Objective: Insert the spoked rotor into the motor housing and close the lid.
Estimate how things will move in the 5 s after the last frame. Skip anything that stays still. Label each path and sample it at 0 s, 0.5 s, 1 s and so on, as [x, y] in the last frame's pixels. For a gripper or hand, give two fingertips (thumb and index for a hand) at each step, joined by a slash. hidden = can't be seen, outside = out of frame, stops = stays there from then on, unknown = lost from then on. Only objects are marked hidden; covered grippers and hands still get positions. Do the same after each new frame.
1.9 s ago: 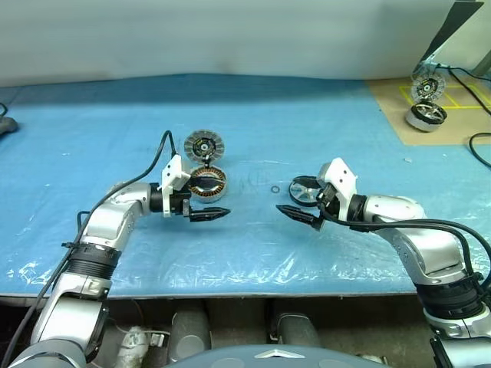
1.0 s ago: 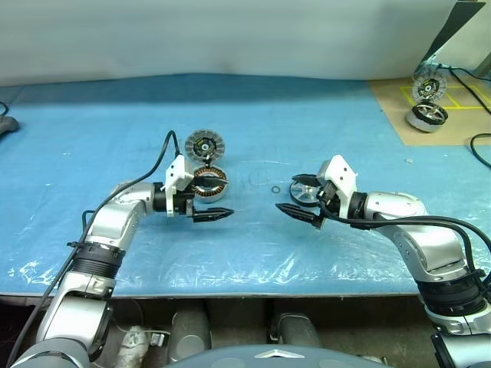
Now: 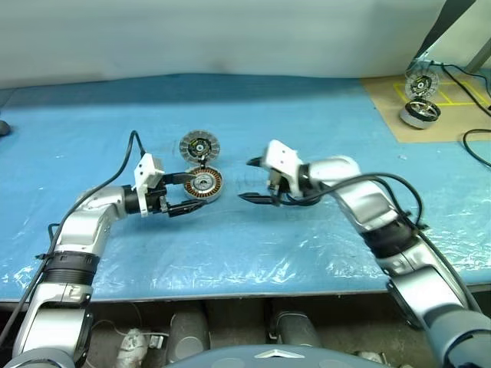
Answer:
motor housing with hinged lid: [201, 167] [201, 167] [201, 167] [212, 171] [236, 179] [234, 182] stops
small dark ring washer: hidden [272, 189] [272, 189] [272, 189] hidden hidden [278, 192] [276, 191] [276, 190] [274, 190] [255, 180]
left gripper: [196, 176]/[207, 202] [193, 183]/[204, 207] [191, 183]/[203, 207] [195, 183]/[207, 207] [201, 184]/[211, 208] [206, 184]/[216, 209] [213, 185]/[219, 211] [216, 191]/[226, 220] [203, 185]/[217, 212] [201, 184]/[216, 210] [205, 176]/[221, 203]
right gripper: [246, 163]/[238, 195] [216, 170]/[220, 202] [201, 178]/[210, 202] [210, 186]/[217, 204] [236, 197]/[243, 215] [238, 197]/[244, 232] [245, 166]/[249, 203] [279, 168]/[264, 192] [279, 176]/[264, 199] [277, 176]/[262, 199] [277, 173]/[261, 196]
human hand: outside outside outside outside outside outside outside outside outside [273, 184]/[259, 168] [276, 159]/[271, 149]

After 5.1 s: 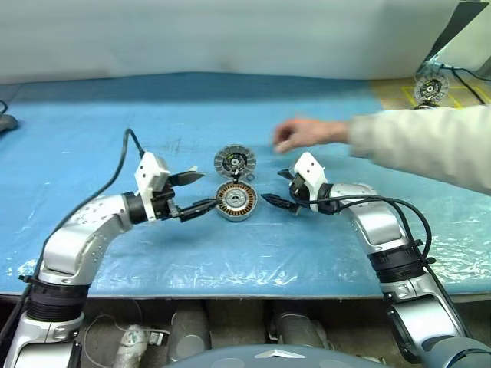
left gripper: [206, 174]/[222, 201] [198, 180]/[213, 205] [218, 169]/[235, 194] [224, 149]/[243, 175] [214, 147]/[233, 173] [216, 152]/[236, 176] [203, 161]/[223, 186] [196, 166]/[215, 192] [202, 166]/[221, 189] [202, 169]/[221, 192] [208, 162]/[228, 187]
right gripper: [277, 173]/[261, 195] [264, 160]/[248, 181] [257, 165]/[244, 179] [252, 170]/[243, 178] [257, 173]/[250, 182] [262, 178]/[257, 191] [262, 172]/[253, 188] [260, 169]/[250, 185] [258, 166]/[245, 181] [253, 166]/[242, 179] [253, 177]/[248, 184]

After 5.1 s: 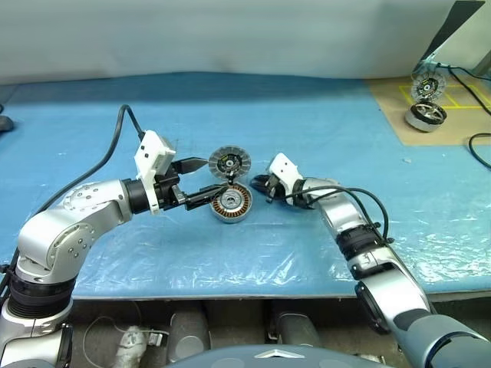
small dark ring washer: [252, 182] [258, 187] [229, 186] [229, 198] [228, 198] [228, 198] [227, 198] [226, 198] [223, 199] [225, 199] [228, 198]
left gripper: [209, 161]/[229, 186] [209, 173]/[228, 198] [199, 183]/[216, 208] [193, 196]/[211, 220] [197, 192]/[215, 216] [201, 186]/[220, 211] [201, 182]/[220, 207] [197, 179]/[216, 205] [196, 172]/[216, 199] [194, 176]/[212, 202] [191, 180]/[209, 205]
right gripper: [253, 179]/[249, 185] [257, 182]/[255, 191] [228, 180]/[226, 189] [229, 193]/[226, 201] [227, 194]/[225, 201] [228, 193]/[225, 201] [227, 193]/[225, 201] [226, 194]/[224, 202] [222, 195]/[220, 204] [225, 194]/[223, 203] [227, 194]/[225, 202]

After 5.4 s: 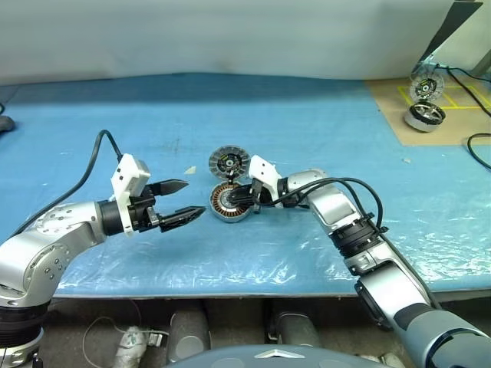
left gripper: [189, 183]/[206, 208] [187, 189]/[204, 213] [189, 200]/[204, 224] [190, 212]/[205, 235] [189, 209]/[204, 232] [194, 205]/[209, 228] [194, 208]/[209, 231] stops

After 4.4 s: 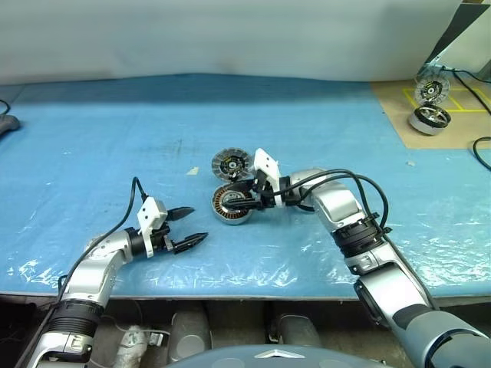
left gripper: [195, 209]/[209, 233] [195, 210]/[209, 234] [195, 210]/[209, 234] [197, 211]/[210, 235] [198, 212]/[211, 237] [198, 213]/[211, 238] [199, 215]/[212, 240] [200, 216]/[213, 241] stops
right gripper: [226, 188]/[222, 204] [229, 196]/[227, 204] [229, 196]/[228, 200] [230, 200]/[228, 204] [229, 200]/[227, 204] [226, 191]/[225, 194] [228, 194]/[226, 197] [229, 196]/[228, 199] [230, 197]/[228, 201] [231, 199]/[230, 203] [228, 198]/[226, 201]

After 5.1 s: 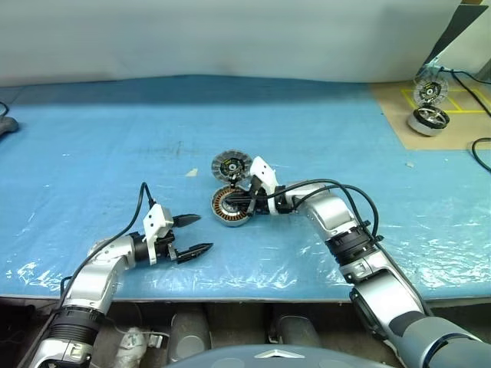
right gripper: [226, 197]/[225, 201] [230, 197]/[229, 201] [231, 198]/[229, 201] [227, 195]/[226, 199] [224, 190]/[222, 194] [226, 186]/[224, 189] [231, 187]/[230, 191] [232, 192]/[230, 196] [227, 191]/[226, 195] stops

